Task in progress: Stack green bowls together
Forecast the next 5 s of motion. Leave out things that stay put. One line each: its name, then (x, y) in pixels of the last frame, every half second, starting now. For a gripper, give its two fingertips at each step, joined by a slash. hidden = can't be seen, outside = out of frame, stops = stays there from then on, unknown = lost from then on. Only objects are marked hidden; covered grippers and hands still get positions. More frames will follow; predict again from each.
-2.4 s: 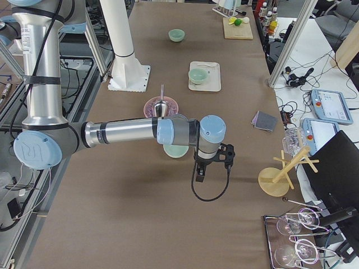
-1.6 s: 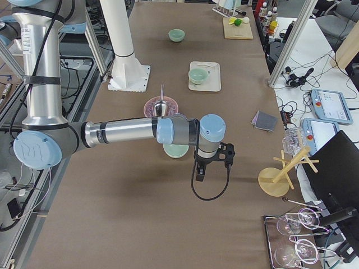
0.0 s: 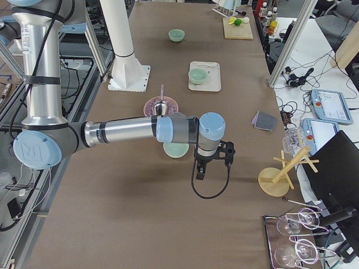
robot's left gripper: outside outside outside outside outside outside/(195, 0) (193, 7)/(193, 12) (187, 18)/(186, 22) (181, 25)/(180, 29) (179, 27)/(178, 31) (177, 29)/(177, 33)
robot's right gripper: (201, 157)/(199, 176) (201, 157)/(199, 176) (202, 156)/(199, 176) (202, 156)/(199, 175) (202, 156)/(199, 175) (202, 156)/(199, 175) (201, 155)/(199, 174) (201, 152)/(199, 170) (201, 150)/(199, 168) stops

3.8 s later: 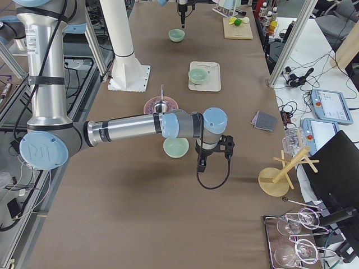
light green bowl: (177, 35) (177, 35) (177, 35) (177, 35) (177, 35) (177, 35) (177, 35) (183, 31) (191, 29) (201, 30) (205, 32)
robot's left gripper: (182, 24)/(182, 28) (179, 26)/(179, 31) (177, 29)/(177, 32) (177, 31)/(177, 33) (177, 31)/(177, 32) (176, 31)/(176, 32) (176, 30)/(176, 30) (178, 24)/(178, 25) (188, 25)/(188, 25) (198, 25)/(199, 25) (200, 29)/(201, 29)
robot's right gripper: (201, 150)/(199, 169) (201, 149)/(200, 167) (201, 149)/(200, 167) (201, 149)/(200, 167) (201, 149)/(199, 167) (201, 149)/(199, 167) (201, 148)/(200, 166) (202, 144)/(202, 162) (195, 139)/(196, 155) (186, 144)/(187, 159) (184, 149)/(183, 164)

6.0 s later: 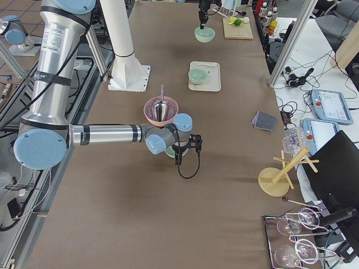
light green bowl: (205, 35) (204, 35) (204, 36) (203, 36) (202, 42) (200, 48) (199, 56) (199, 66) (198, 68) (197, 70) (197, 72)
light green bowl: (176, 146) (176, 144) (176, 141) (176, 138) (178, 132) (182, 126) (184, 122) (187, 119) stops
robot's left gripper: (200, 30)/(200, 30) (200, 29)/(200, 30) (200, 29)/(200, 30) (199, 31)/(200, 31) (197, 36)/(197, 36) (195, 45)/(195, 45) (194, 54)/(194, 54) (195, 61)/(195, 61) (193, 64)/(193, 65) stops
robot's right gripper: (178, 152)/(178, 164) (175, 156)/(175, 161) (174, 156)/(174, 157) (175, 150)/(175, 150) (178, 138)/(178, 139) (182, 133)/(182, 134) (184, 132)/(184, 133) (186, 129)/(186, 130) stops

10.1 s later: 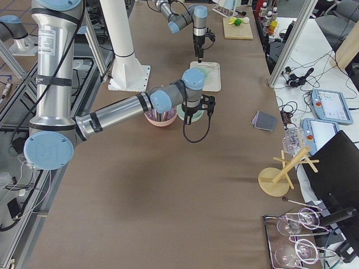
light green bowl: (190, 111) (195, 84) (199, 65) (199, 67) (199, 68) (200, 69) (200, 71) stops
robot's left gripper: (197, 51)/(199, 57) (199, 35)/(200, 41) (202, 30)/(202, 35) stops
robot's right gripper: (192, 108)/(192, 109) (197, 79)/(197, 80) (199, 71)/(199, 72) (199, 74)/(199, 74) (198, 75)/(198, 75) (199, 76)/(199, 77) stops

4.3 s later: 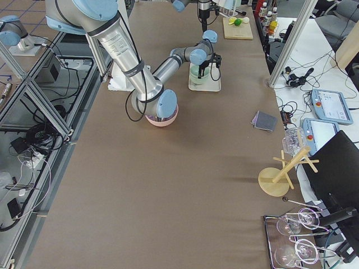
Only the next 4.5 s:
robot's left gripper: (202, 31)/(203, 37) (202, 31)/(203, 37) (202, 31)/(203, 37) (202, 32)/(203, 38) (203, 30)/(204, 36) (208, 18)/(208, 24) (207, 2)/(207, 8) outside/(205, 2) outside outside
robot's right gripper: (199, 78)/(199, 78) (198, 78)/(198, 79) (198, 78)/(198, 79) (199, 76)/(199, 79) (207, 64)/(206, 75) (214, 74)/(213, 86) (214, 109)/(216, 124) (205, 146)/(206, 165) (199, 154)/(199, 174) (200, 154)/(199, 174)

